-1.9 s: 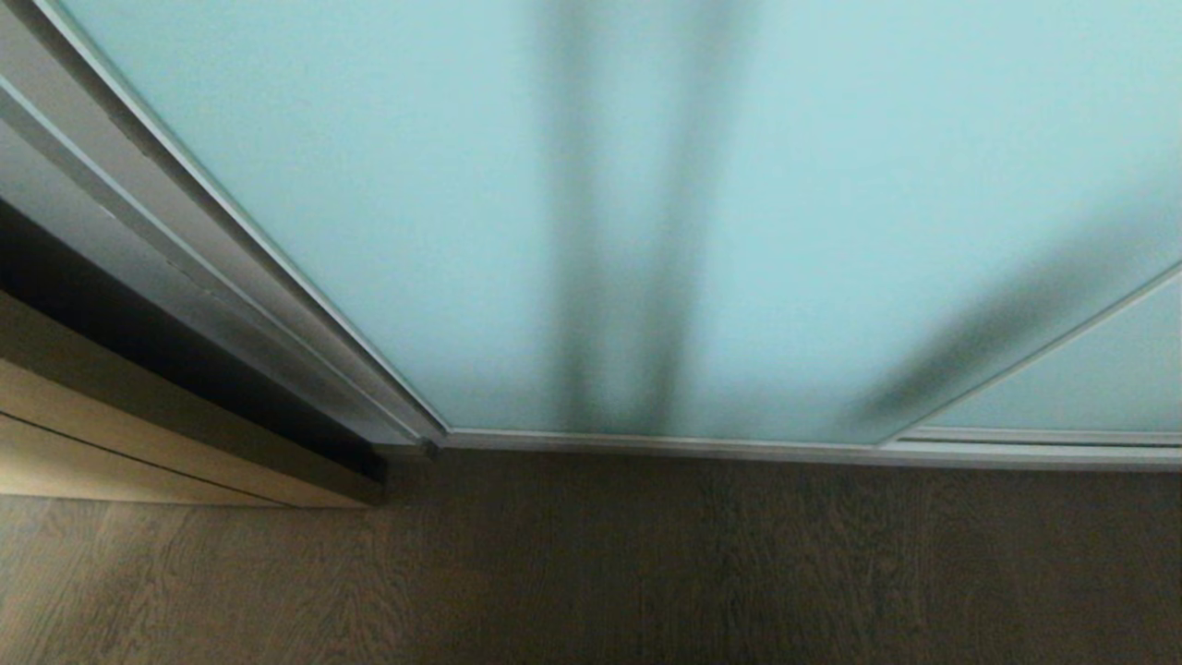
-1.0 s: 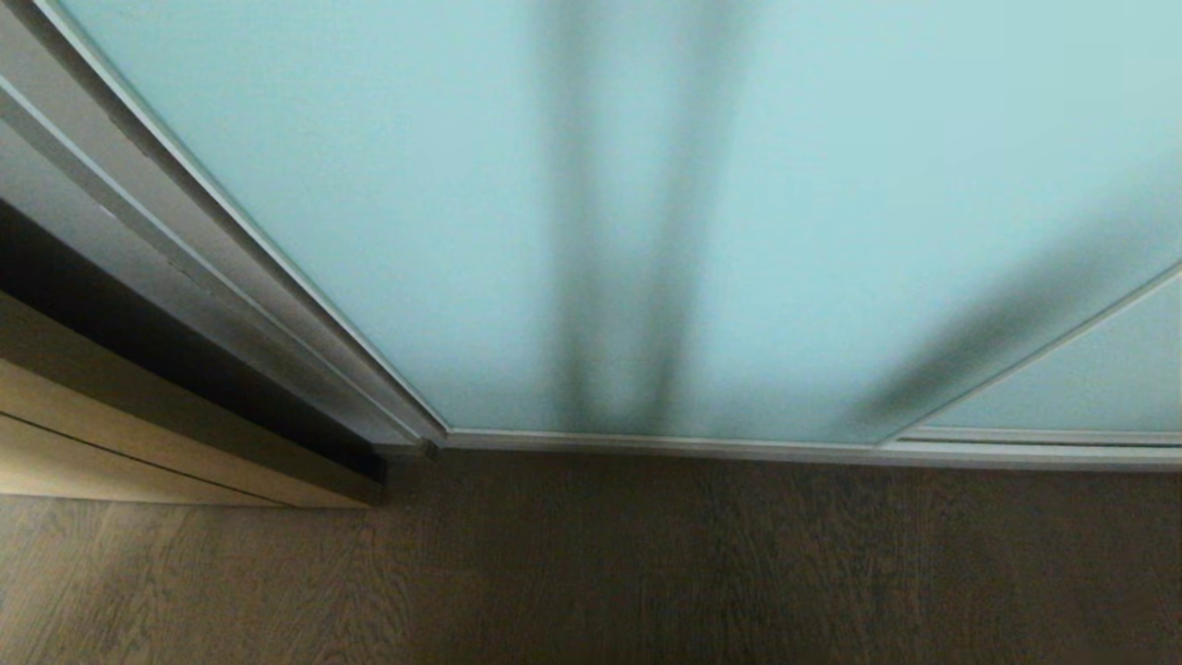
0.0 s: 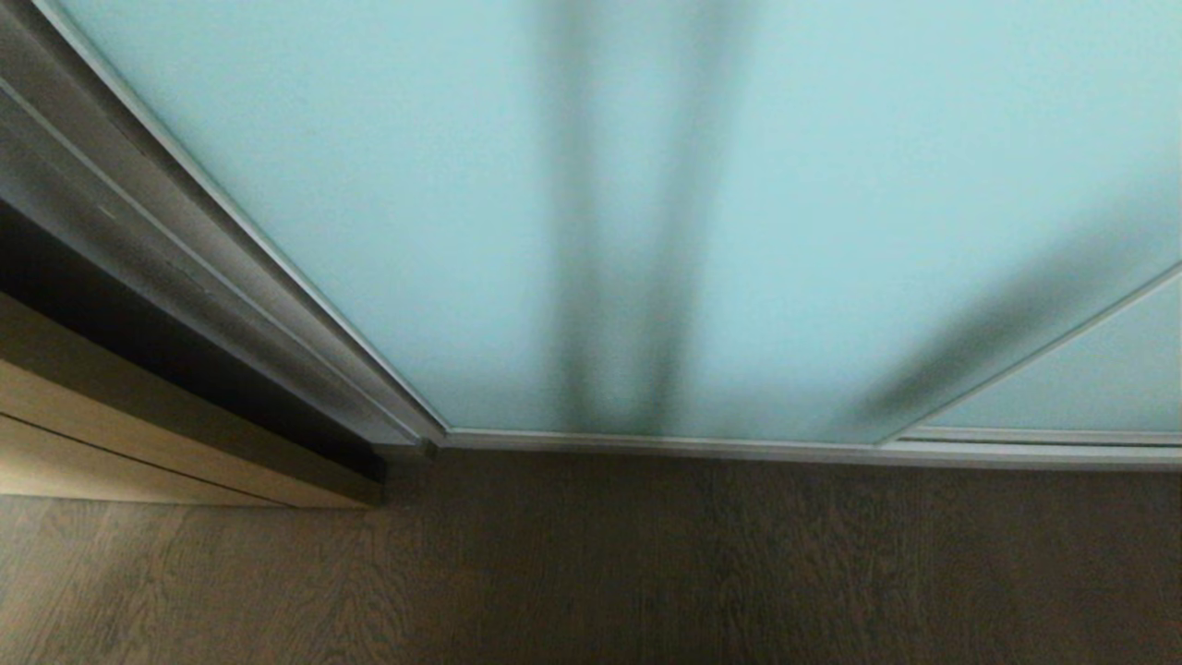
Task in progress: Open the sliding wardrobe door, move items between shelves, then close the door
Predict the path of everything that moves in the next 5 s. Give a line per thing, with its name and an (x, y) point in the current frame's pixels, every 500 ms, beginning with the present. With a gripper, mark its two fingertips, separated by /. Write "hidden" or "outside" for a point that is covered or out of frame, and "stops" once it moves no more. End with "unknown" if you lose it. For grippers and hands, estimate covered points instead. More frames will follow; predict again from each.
frosted glass sliding door: (669, 199) (669, 199) (669, 199) (669, 199) (669, 199) (689, 201) (732, 204) (776, 207) (827, 213) (894, 224) (964, 243)
robot's left gripper: outside outside outside outside (18, 16)/(20, 16) outside outside outside (400, 1)/(402, 1) (539, 48)/(541, 48) outside

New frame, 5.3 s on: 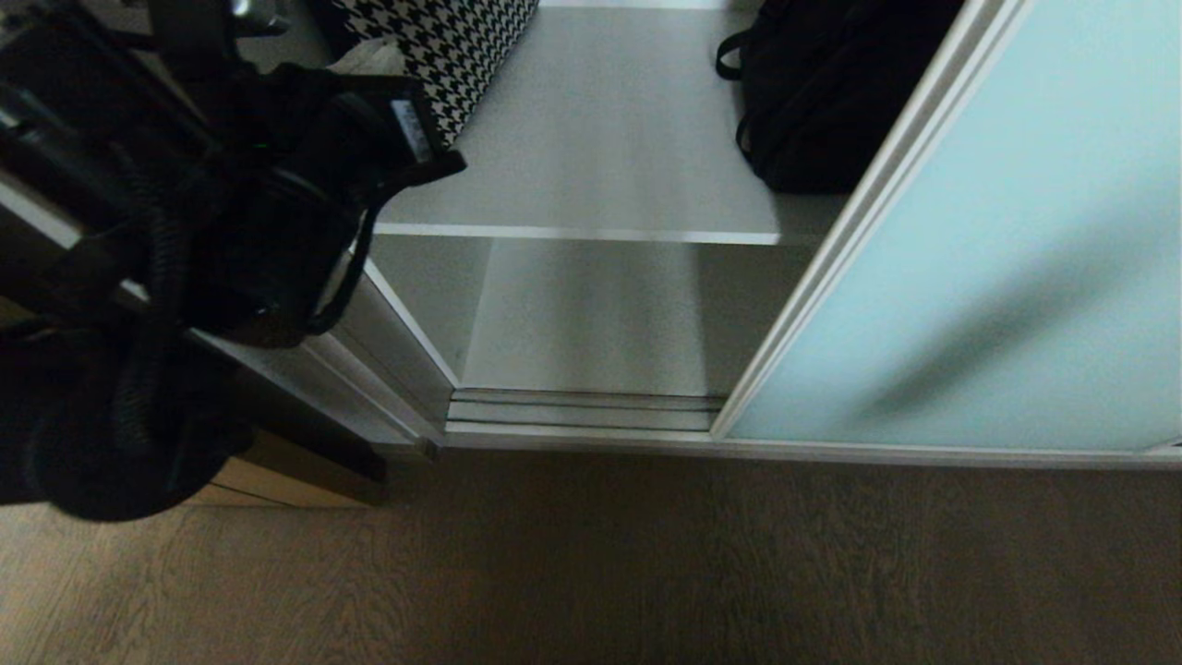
frosted glass sliding door: (1003, 260) (1036, 311) (1054, 340) (1071, 368) (1083, 386) (1089, 392) stops
robot's left gripper: (377, 52)/(379, 52) (82, 227)/(85, 227) outside outside outside stops

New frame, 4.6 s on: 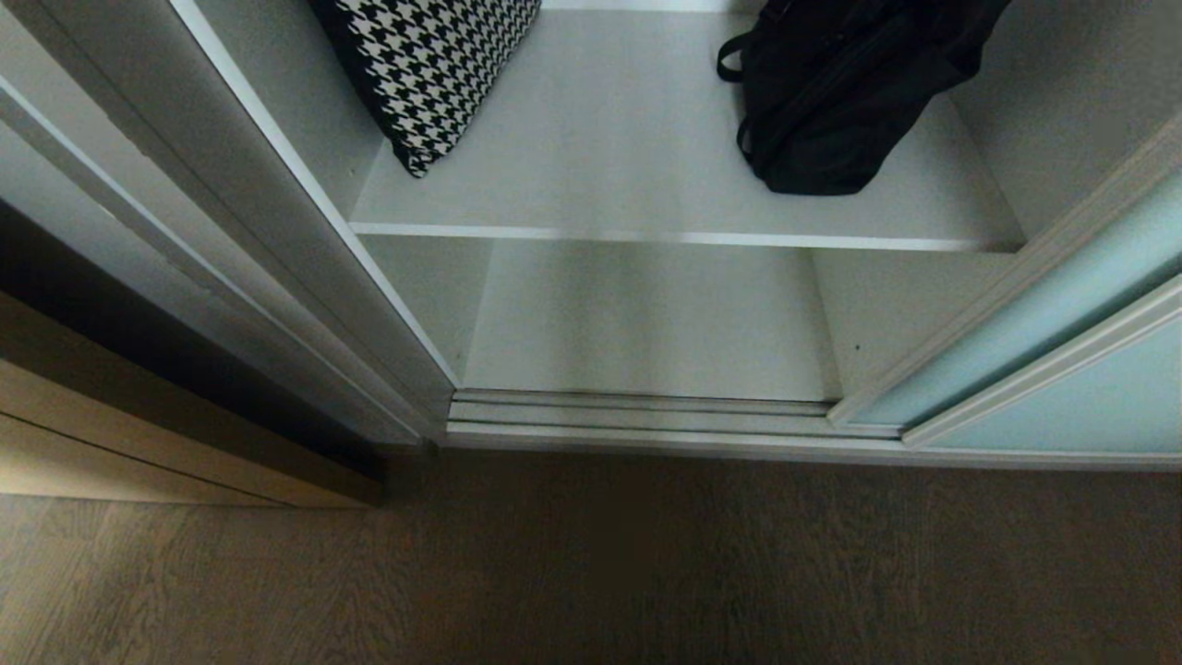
robot's right gripper: outside outside outside outside outside outside outside outside outside (863, 28)/(864, 29) (860, 46)/(862, 46)

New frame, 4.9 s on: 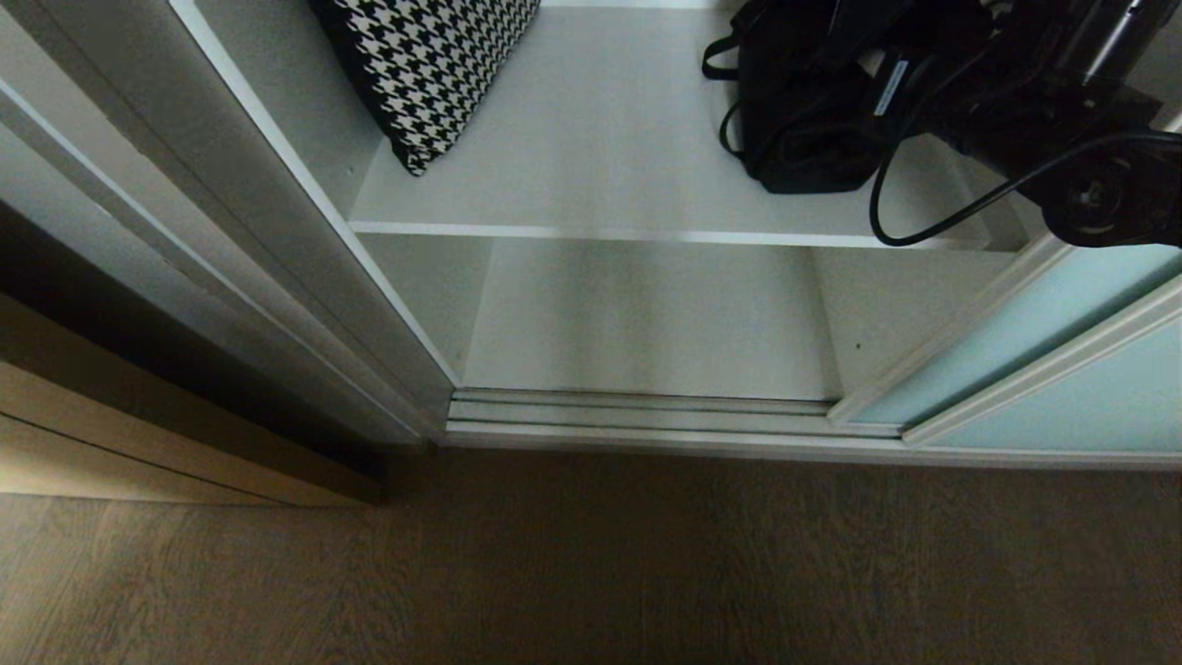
robot's right gripper: (859, 48)/(861, 48) (885, 20)/(887, 21) (959, 7)/(960, 8) outside outside outside outside (843, 34)/(919, 44) (873, 13)/(957, 25) (881, 44)/(968, 49) (877, 63)/(942, 70)

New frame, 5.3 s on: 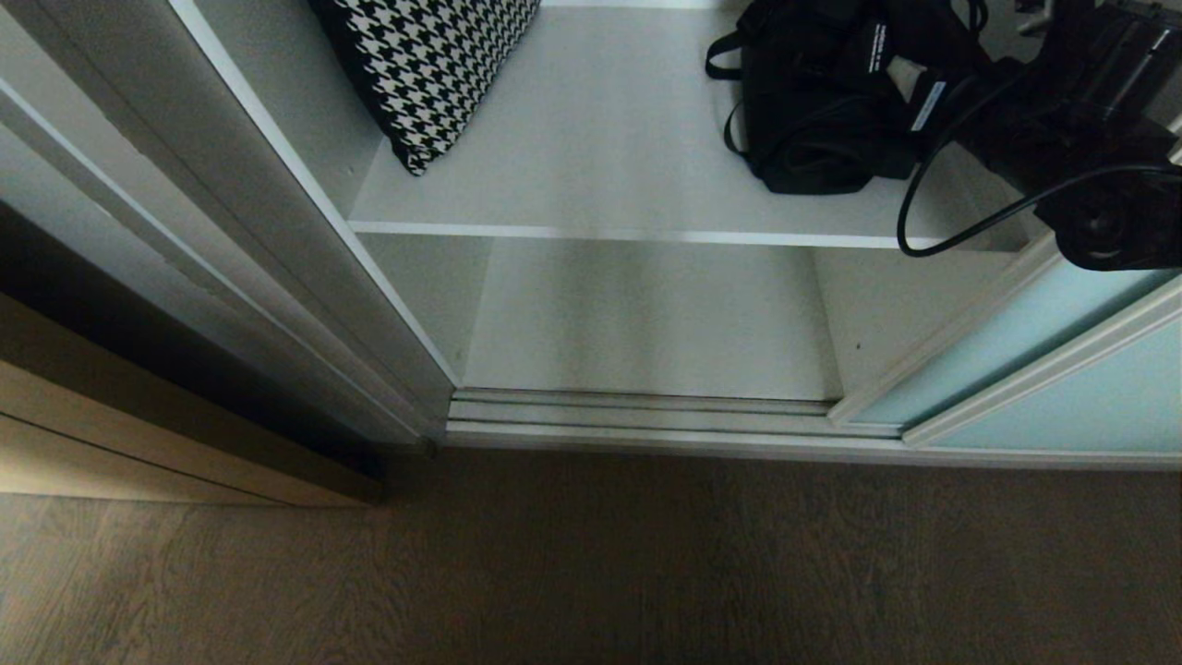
black backpack: (842, 89) (849, 90) (868, 89) (889, 97) (918, 106) (963, 115) (993, 135) (1018, 160) (1041, 193) (1057, 226) (1063, 291)
robot's right gripper: (889, 63)/(930, 68) (916, 66)/(923, 67) outside outside outside outside outside outside stops

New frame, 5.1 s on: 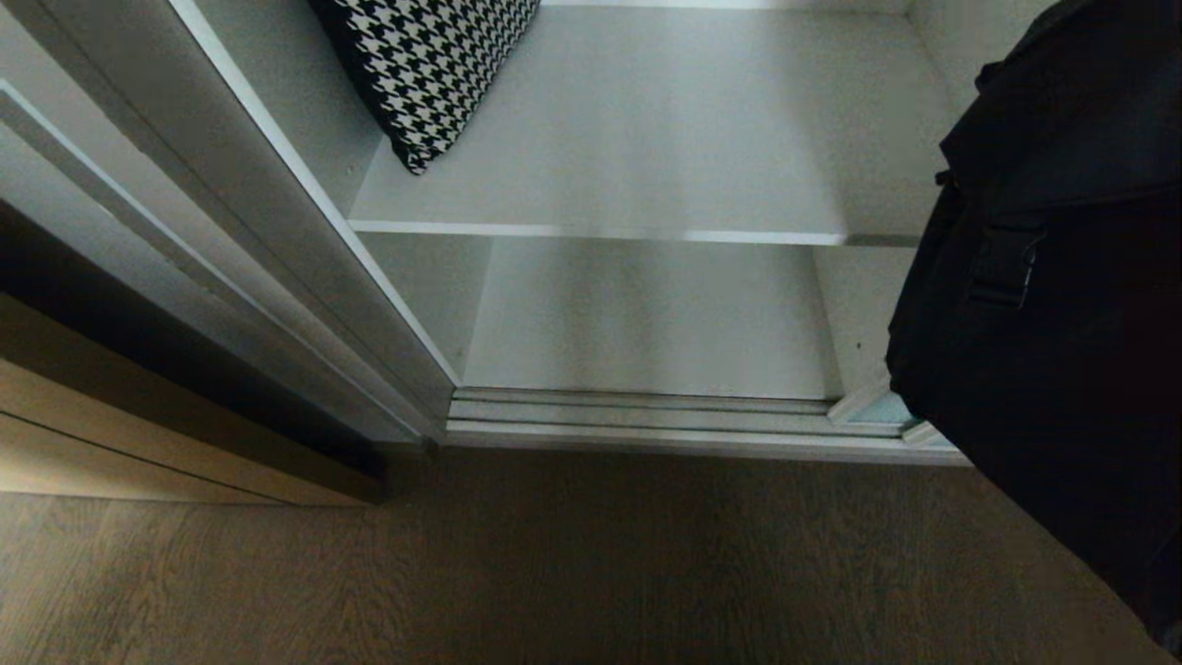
frosted glass sliding door: (1090, 393) (1080, 332) (1079, 316) (1079, 314) (1079, 314) (1079, 314) (1079, 314) (1081, 310) hidden hidden hidden
black backpack: (1064, 310) (1059, 352) (1058, 365) (1055, 373) (1048, 385) (1049, 390) (1046, 393) (1044, 399) (1045, 404) (1041, 401) (1034, 395)

